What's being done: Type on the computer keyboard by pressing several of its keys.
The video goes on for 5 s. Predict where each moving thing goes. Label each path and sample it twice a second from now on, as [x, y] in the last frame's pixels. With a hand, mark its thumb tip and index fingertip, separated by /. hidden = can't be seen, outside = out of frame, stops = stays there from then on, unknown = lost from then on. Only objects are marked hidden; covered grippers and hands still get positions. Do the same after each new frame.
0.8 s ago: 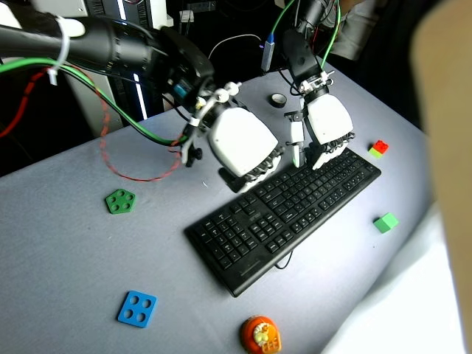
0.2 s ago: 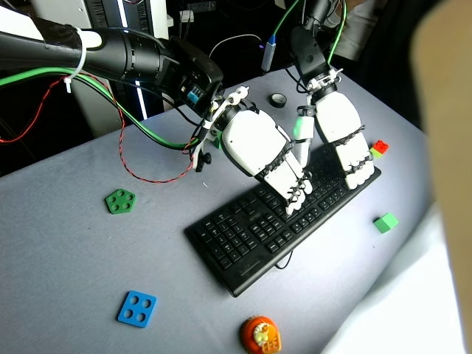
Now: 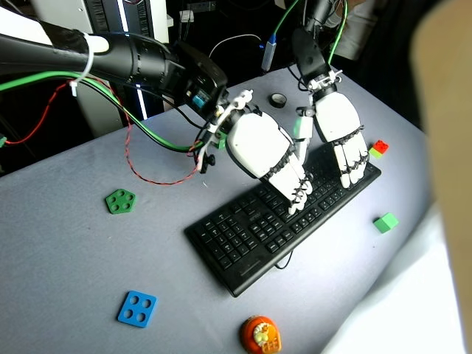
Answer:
left white robot hand: [277, 162]/[308, 192] [288, 171]/[313, 200] [289, 169]/[314, 198] [290, 168]/[314, 196] [292, 166]/[317, 194] [292, 166]/[318, 195] [286, 170]/[313, 201] [274, 176]/[302, 210] [270, 176]/[299, 209] [266, 173]/[294, 206] [257, 174]/[285, 208]
right white robot hand: [299, 164]/[346, 186] [305, 161]/[345, 183] [305, 158]/[339, 178] [305, 155]/[333, 173] [305, 152]/[333, 171] [307, 147]/[348, 166] [305, 152]/[345, 171] [304, 160]/[342, 179] [300, 163]/[345, 183] [303, 160]/[354, 181] [330, 144]/[381, 164]

